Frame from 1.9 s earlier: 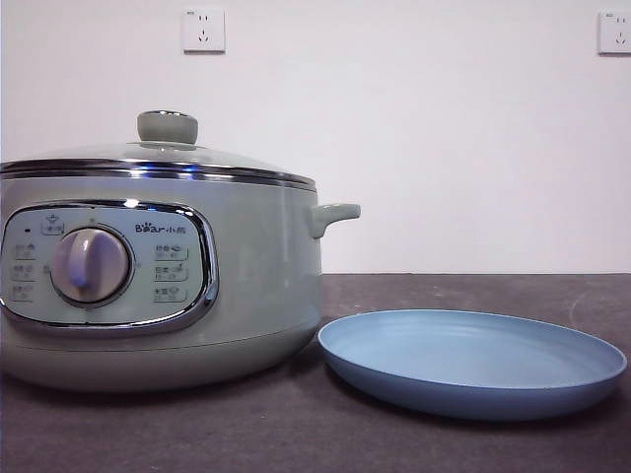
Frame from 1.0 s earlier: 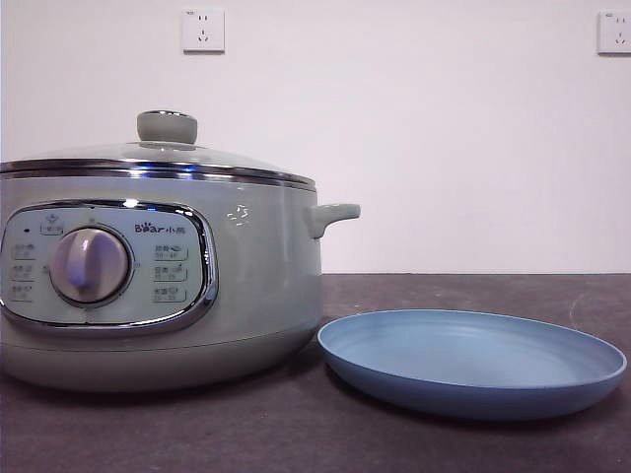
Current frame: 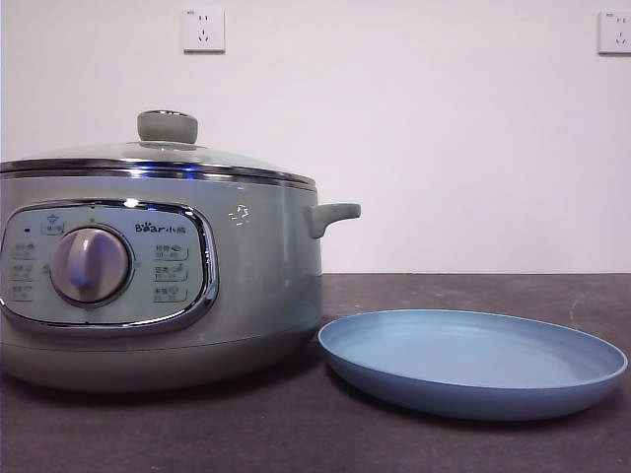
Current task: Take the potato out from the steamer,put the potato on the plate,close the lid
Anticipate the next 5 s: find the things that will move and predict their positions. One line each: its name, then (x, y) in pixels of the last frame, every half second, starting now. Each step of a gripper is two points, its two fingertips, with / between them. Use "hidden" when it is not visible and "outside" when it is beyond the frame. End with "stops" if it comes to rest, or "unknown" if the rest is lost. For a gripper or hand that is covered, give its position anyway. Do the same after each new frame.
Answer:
glass lid with grey knob: (160, 156) (160, 156) (160, 156) (160, 156) (160, 156) (160, 156) (163, 44) hidden hidden hidden hidden
left gripper: outside (101, 10)/(168, 0) (139, 57)/(206, 39) (151, 125)/(220, 110) (149, 147)/(204, 143) (152, 147)/(200, 144) outside outside outside outside outside

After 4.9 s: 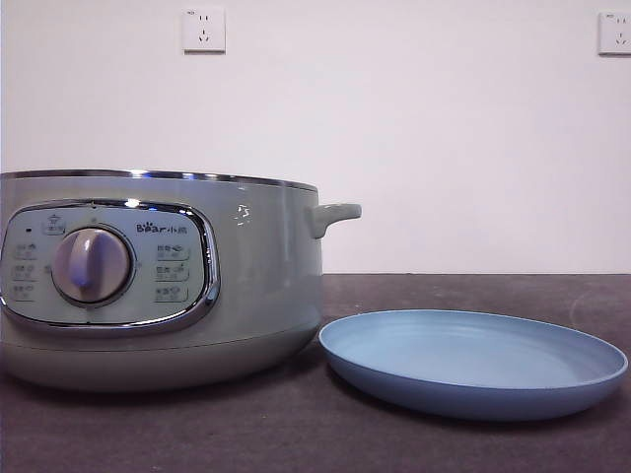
brown potato: hidden hidden hidden hidden hidden (185, 31) hidden hidden hidden (520, 132) (495, 178)
right gripper: outside outside (106, 114)/(204, 151) (123, 183)/(220, 217) (125, 216)/(207, 242) (139, 100)/(204, 121) outside outside outside (476, 125)/(538, 126) (454, 169)/(514, 171)

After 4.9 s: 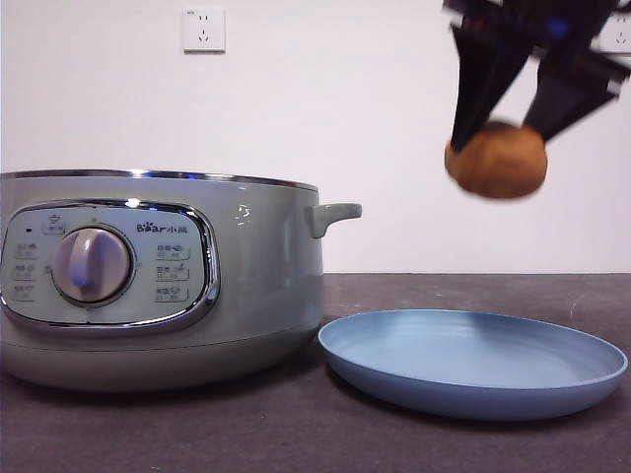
glass lid with grey knob: hidden hidden hidden hidden hidden (146, 24) (167, 93) (170, 147) (160, 154) stops
brown potato: (496, 160) (493, 251) (490, 338) (498, 340) stops
left gripper: outside outside outside outside outside outside outside (171, 130)/(217, 128) (155, 142)/(202, 140) (148, 138)/(203, 133) (148, 126)/(213, 118)
right gripper: (456, 151)/(515, 153) (450, 240)/(510, 241) (444, 327)/(505, 326) (432, 334)/(512, 331) (428, 193)/(507, 216) (466, 31)/(546, 76) outside outside outside outside outside

